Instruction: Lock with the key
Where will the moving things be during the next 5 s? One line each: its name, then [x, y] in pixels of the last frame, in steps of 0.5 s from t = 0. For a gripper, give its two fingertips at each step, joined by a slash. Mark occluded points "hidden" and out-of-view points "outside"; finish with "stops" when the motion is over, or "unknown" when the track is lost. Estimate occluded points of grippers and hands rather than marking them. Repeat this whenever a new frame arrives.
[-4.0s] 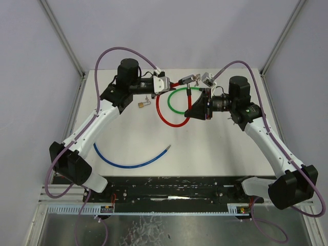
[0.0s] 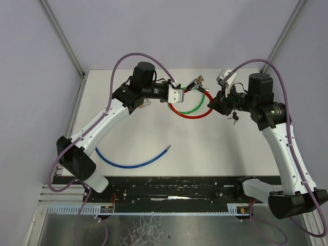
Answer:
red cable lock: [190, 98] [187, 104] [184, 110] [183, 114] [182, 117] [181, 120] [181, 119] stops
silver keys of red lock: [200, 80] [203, 88] [205, 96] [203, 103] [203, 106] stops
robot's left gripper: [185, 93]/[185, 94] [183, 92]/[183, 94] [182, 100]/[182, 101] [180, 106]/[180, 107] [180, 106]/[180, 107] [179, 110]/[179, 111] [177, 106]/[178, 107] stops
robot's right gripper: [208, 104]/[209, 102] [198, 111]/[199, 110] [198, 117]/[199, 115] [196, 117]/[197, 116] [193, 121]/[195, 119] [193, 120]/[194, 120] [194, 115]/[195, 113] [193, 117]/[194, 116] [194, 118]/[195, 115] [198, 119]/[200, 113] [213, 120]/[216, 113]

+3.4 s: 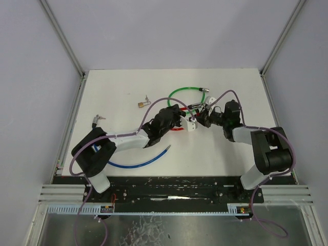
red cable lock: [180, 117] [180, 118] [179, 118] [179, 118] [179, 118] [179, 118] [179, 118] [179, 118] [178, 120] [160, 124] [158, 107]
silver keys of red lock: [203, 105] [203, 106] [203, 107] [202, 107] [202, 107] [202, 107] [202, 107] [202, 108] [203, 110] [202, 113] [188, 80]
robot's left gripper: [178, 107]/[178, 108] [177, 108]/[177, 108] [176, 107]/[177, 107] [176, 106]/[176, 107] [176, 106]/[176, 107] [176, 107]/[176, 107] [176, 107]/[176, 108] [176, 107]/[176, 108] [176, 107]/[176, 108] [175, 110]/[175, 111] [178, 99]/[179, 100]
robot's right gripper: [193, 117]/[194, 116] [194, 118]/[195, 116] [196, 119]/[198, 114] [208, 122]/[210, 116] [213, 106]/[216, 97] [206, 104]/[207, 102] [203, 104]/[204, 104] [203, 104]/[203, 104] [202, 105]/[204, 105] [210, 111]/[213, 107] [212, 115]/[212, 109]

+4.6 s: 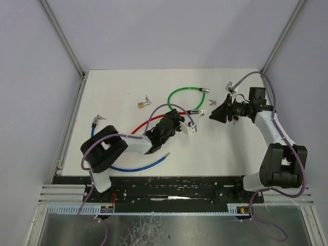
red cable lock: [158, 125] [158, 104] [159, 84] [160, 66] [167, 71] [168, 74] [169, 77] [174, 80] [183, 92] [187, 98] [187, 98]
silver keys of red lock: [202, 113] [185, 75] [169, 36] [155, 2] [159, 5] [157, 8] [155, 11] [156, 22] [173, 58] [192, 72] [195, 75]
robot's left gripper: [175, 110]/[175, 111] [178, 92]/[179, 93] [168, 50]/[169, 50] [168, 39]/[169, 39] [173, 41]/[173, 41] [173, 42]/[173, 42] [169, 40]/[169, 40] [167, 55]/[168, 56] [172, 74]/[172, 75] [178, 78]/[179, 79] [180, 80]/[180, 81]
robot's right gripper: [209, 117]/[211, 113] [212, 116]/[212, 109] [200, 115]/[200, 100] [184, 134]/[176, 120] [171, 137]/[158, 131] [169, 122]/[159, 119] [163, 123]/[162, 122] [173, 119]/[173, 116] [191, 105]/[191, 104] stops

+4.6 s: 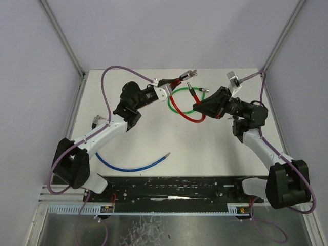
red cable lock: [187, 98] [187, 98] [187, 98] [187, 99] [186, 99] [186, 102] [185, 107] [185, 111] [185, 114] [187, 117] [187, 120]
silver keys of red lock: [194, 74] [195, 75] [196, 76] [197, 76] [199, 77] [202, 81] [204, 86] [206, 91] [208, 96] [210, 100] [212, 103]
robot's left gripper: [179, 79]/[180, 80] [180, 80]/[180, 81] [180, 79]/[180, 80] [182, 82]/[182, 83] [180, 81]/[180, 83] [177, 83]/[178, 85] [177, 89]/[177, 90] [182, 101]/[182, 102] [187, 106]/[187, 107] [187, 112]/[186, 112] [188, 116]/[188, 116]
robot's right gripper: [194, 106]/[194, 105] [193, 106]/[193, 104] [194, 104]/[194, 103] [194, 104]/[194, 103] [197, 102]/[197, 101] [197, 102]/[196, 102] [196, 103]/[197, 103] [195, 112]/[195, 111] [196, 111]/[197, 111] [197, 114]/[197, 113] [198, 118]/[198, 117]

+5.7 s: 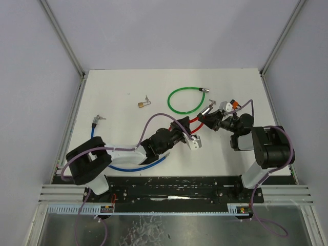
red cable lock: [189, 121] [189, 120] [187, 114] [186, 113] [184, 118] stops
silver keys of red lock: [212, 105] [212, 104] [209, 98] [207, 98] [208, 106] [208, 110] stops
robot's left gripper: [190, 120]/[190, 121] [190, 116]/[190, 117] [188, 115]/[189, 116] [184, 111]/[185, 112] [183, 116]/[184, 117] stops
robot's right gripper: [198, 118]/[199, 116] [200, 116]/[201, 114] [199, 113]/[200, 112] [195, 110]/[195, 109] [195, 117]/[196, 115] [197, 121]/[200, 113] [213, 122]/[218, 111] [231, 102]/[235, 91] [235, 90]/[236, 87] [233, 93]/[235, 86] [228, 84]/[237, 76]

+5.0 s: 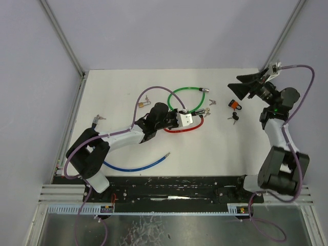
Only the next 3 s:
robot's right gripper: [228, 84]/[236, 77] [223, 105]/[228, 89] [212, 118]/[211, 108] [209, 114]/[208, 107] stops

